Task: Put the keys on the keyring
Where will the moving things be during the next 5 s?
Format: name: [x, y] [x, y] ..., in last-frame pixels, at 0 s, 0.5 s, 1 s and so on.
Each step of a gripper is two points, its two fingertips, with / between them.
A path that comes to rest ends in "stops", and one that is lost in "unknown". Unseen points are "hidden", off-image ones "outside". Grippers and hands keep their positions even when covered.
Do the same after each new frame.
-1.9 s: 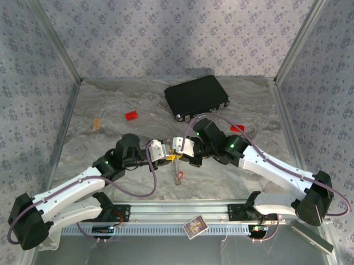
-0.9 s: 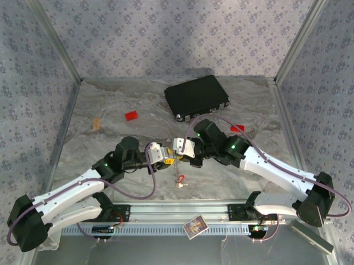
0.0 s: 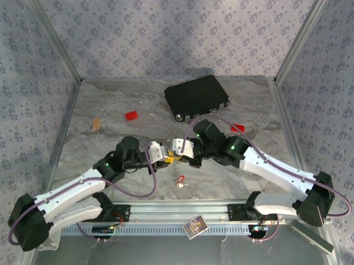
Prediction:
robot's right gripper: [177, 156]/[177, 156] [180, 156]/[181, 150] [182, 159]/[183, 152] [180, 157]/[181, 155] [179, 159]/[179, 158] [179, 159]/[180, 154] [177, 159]/[177, 158] [177, 155]/[177, 155] [176, 156]/[176, 156] [181, 158]/[182, 151] [179, 157]/[179, 155]

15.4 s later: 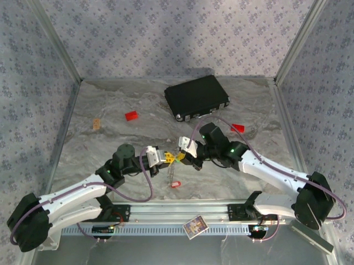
large metal keyring plate: [172, 168] [174, 167] [175, 167] [175, 167] [174, 167] [175, 167] [175, 168] [177, 166] [180, 164] [181, 163] [171, 159]
key with red tag: [175, 185] [177, 185] [179, 185] [180, 185] [180, 185] [180, 185] [181, 185] [183, 183] [185, 181] [186, 181] [179, 180]
key with green tag: [177, 160] [177, 160] [177, 160] [178, 161] [179, 160] [179, 157] [178, 157] [178, 156] [180, 154] [182, 152] [174, 147]
robot's left gripper: [174, 158]/[174, 158] [175, 157]/[175, 158] [175, 158]/[175, 158] [173, 152]/[174, 156] [174, 156]/[174, 156] [174, 156]/[174, 156] [175, 155]/[175, 155] [175, 156]/[176, 156] [174, 155]/[174, 155] [173, 150]/[175, 158] [140, 124]/[151, 132]
robot's right gripper: [178, 158]/[178, 158] [179, 160]/[179, 156] [177, 158]/[177, 158] [177, 156]/[177, 156] [177, 158]/[178, 154] [180, 162]/[181, 156] [177, 160]/[177, 157] [175, 159]/[175, 159] [181, 154]/[181, 154] [183, 153]/[183, 152] [175, 146]/[175, 146]

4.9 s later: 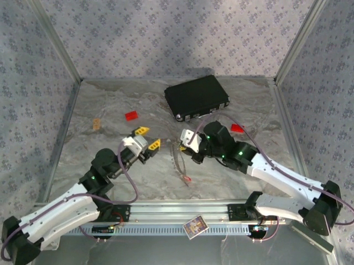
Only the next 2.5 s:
large metal keyring plate: [178, 159] [144, 161] [149, 163] [164, 165] stops
key with red tag: [186, 180] [147, 180] [140, 178] [142, 175] stops
key with green tag: [181, 148] [149, 146] hidden hidden hidden [189, 160]
robot's left gripper: [150, 129]/[160, 139] [98, 121]/[113, 121] [101, 124]/[115, 123] [107, 129]/[121, 129] [110, 132]/[127, 132] [103, 130]/[121, 129]
robot's right gripper: [181, 147]/[181, 147] [144, 146]/[144, 146] [163, 146]/[163, 146] [185, 158]/[185, 158] [190, 158]/[196, 147] [237, 134]/[252, 133]

